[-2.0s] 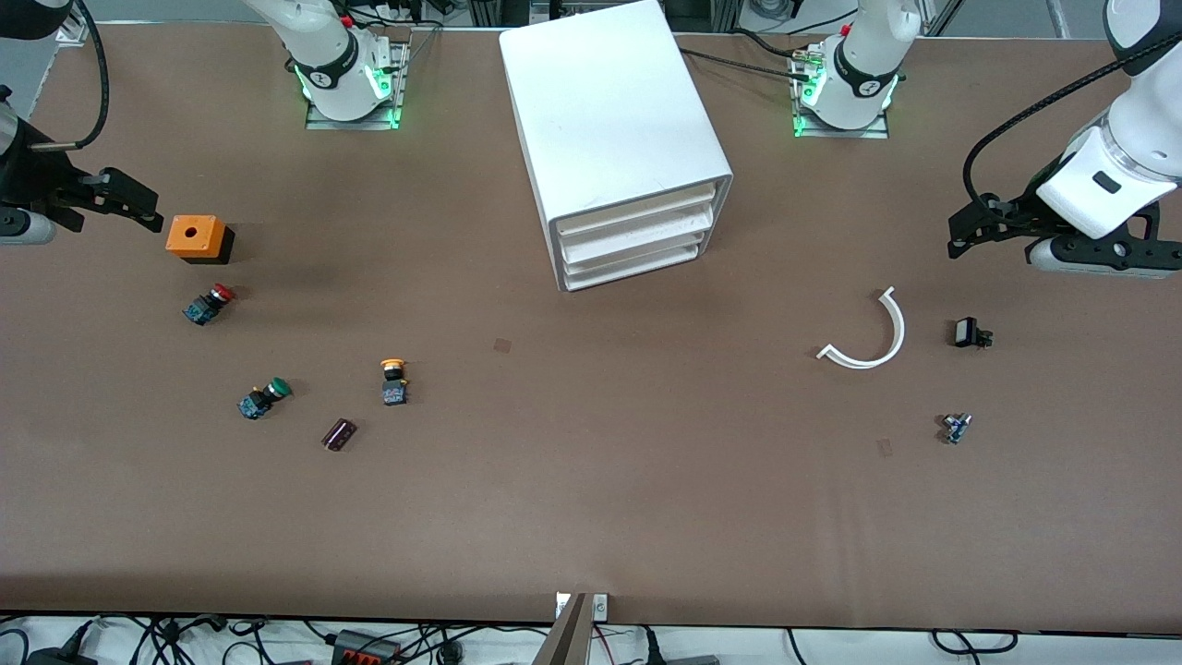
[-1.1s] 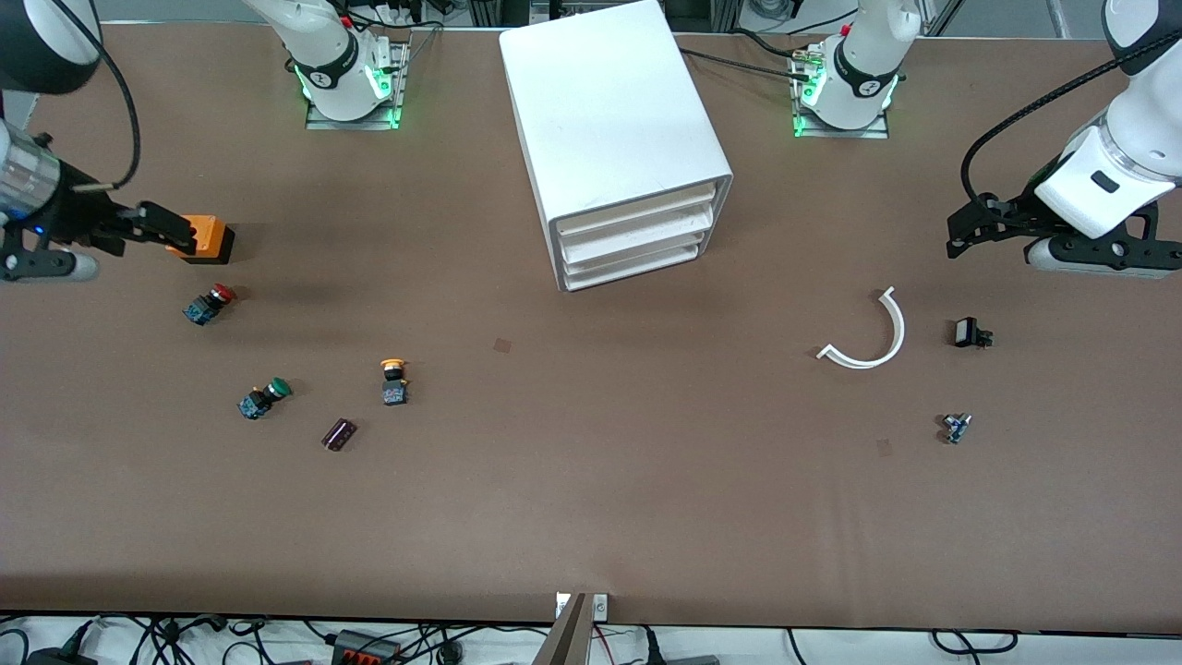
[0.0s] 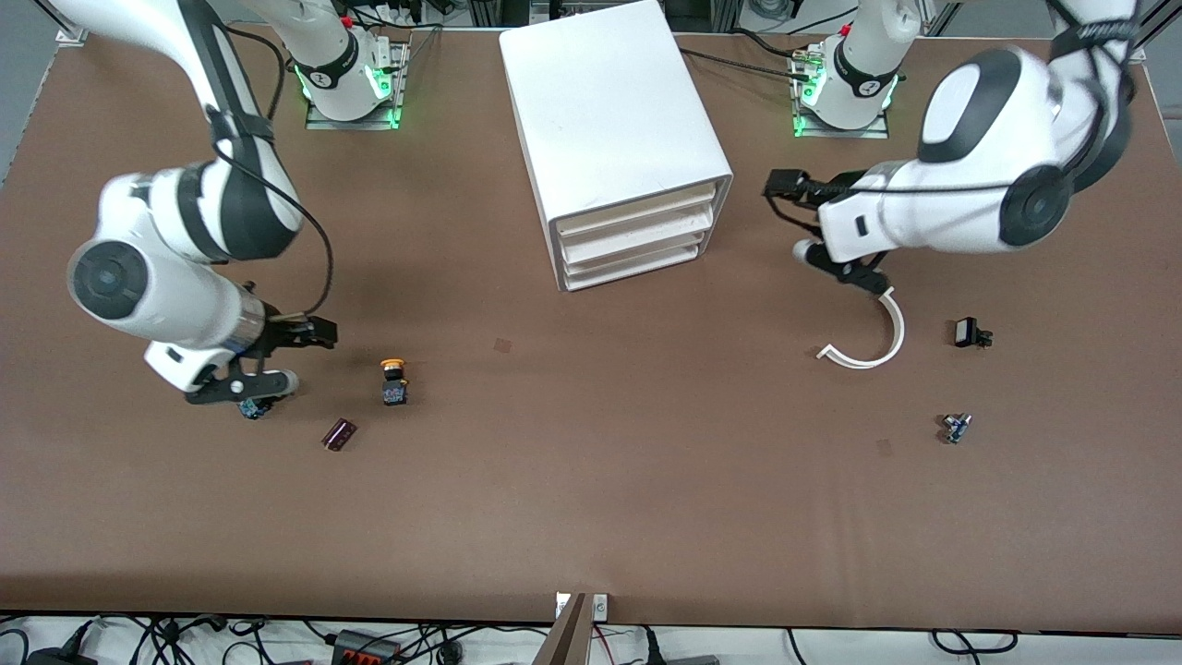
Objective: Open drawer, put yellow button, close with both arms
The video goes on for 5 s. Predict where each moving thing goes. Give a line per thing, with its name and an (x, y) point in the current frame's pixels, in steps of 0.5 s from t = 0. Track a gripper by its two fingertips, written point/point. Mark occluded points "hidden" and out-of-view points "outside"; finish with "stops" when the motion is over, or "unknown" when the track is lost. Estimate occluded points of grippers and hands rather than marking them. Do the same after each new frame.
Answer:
white drawer: (626, 163) (626, 163) (626, 163) (626, 163) (626, 163) (633, 190) (645, 233) (649, 246) stops
robot's left gripper: (764, 190)/(811, 214) (702, 210)/(732, 242) (684, 208)/(695, 240) (676, 200)/(682, 225) (667, 195)/(668, 205) (674, 214)/(675, 220) (689, 274)/(689, 280) (702, 292)/(706, 317) (738, 275)/(765, 307) (796, 267)/(847, 292) (840, 301)/(900, 322)
robot's right gripper: (271, 351)/(329, 344) (321, 377)/(375, 367) (348, 390)/(398, 380) (363, 390)/(411, 381) (374, 388)/(407, 382) (381, 389)/(402, 385) (369, 393)/(394, 388) (411, 362)/(437, 353) (525, 296)/(553, 286) (604, 263)/(631, 256) (639, 258)/(665, 253)

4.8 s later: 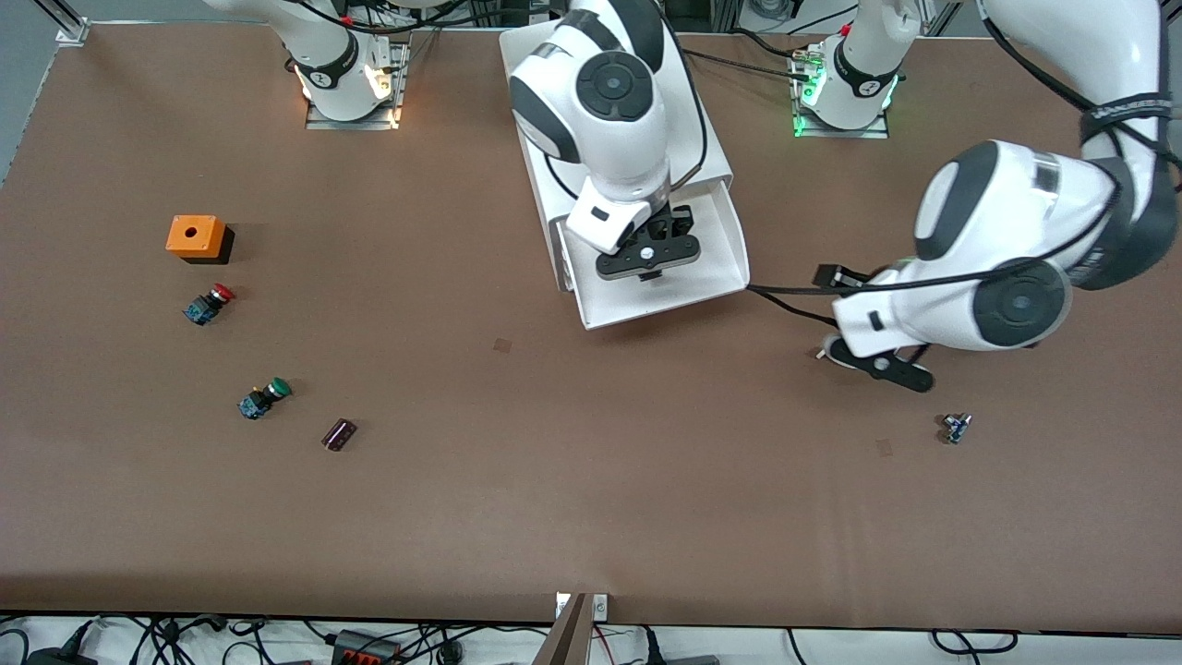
yellow push button: hidden hidden hidden (641, 262) (641, 262) (639, 258) (633, 238) hidden hidden hidden hidden
white drawer: (650, 248) (650, 248) (650, 248) (650, 248) (650, 248) (649, 243) (641, 218) (631, 180) (626, 163) stops
robot's left gripper: (825, 282)/(884, 305) (837, 308)/(897, 328) (836, 309)/(896, 327) (810, 330)/(873, 337) (707, 347)/(766, 340) (653, 334)/(708, 325) (630, 291)/(684, 284) (621, 257)/(674, 253) (614, 242)/(667, 238) (615, 241)/(668, 237) (697, 290)/(756, 287)
robot's right gripper: (632, 260)/(658, 254) (632, 266)/(658, 261) (619, 266)/(666, 260) (553, 284)/(617, 284) (371, 370)/(438, 370) (239, 400)/(305, 403) (154, 390)/(223, 395) (71, 356)/(145, 361) (57, 307)/(131, 312) (76, 282)/(149, 285) (91, 254)/(162, 257)

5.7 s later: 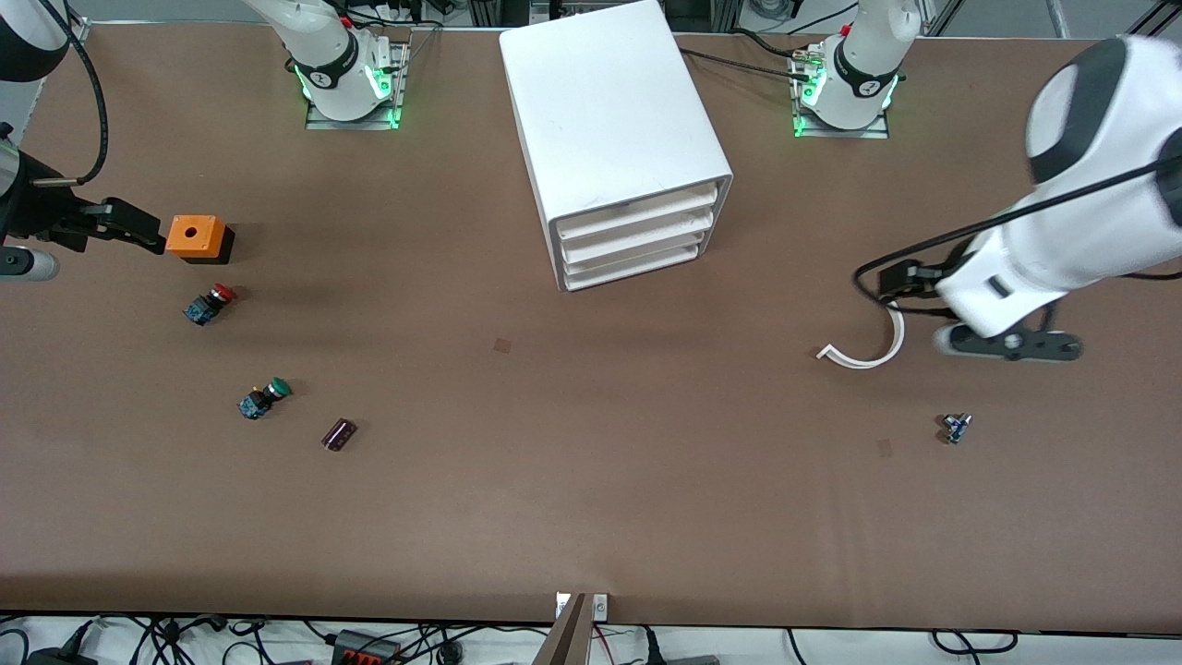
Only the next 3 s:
robot's left gripper: (885, 295)/(956, 301) (955, 270)/(1029, 277) (951, 256)/(1023, 262) (947, 245)/(1019, 252) stops

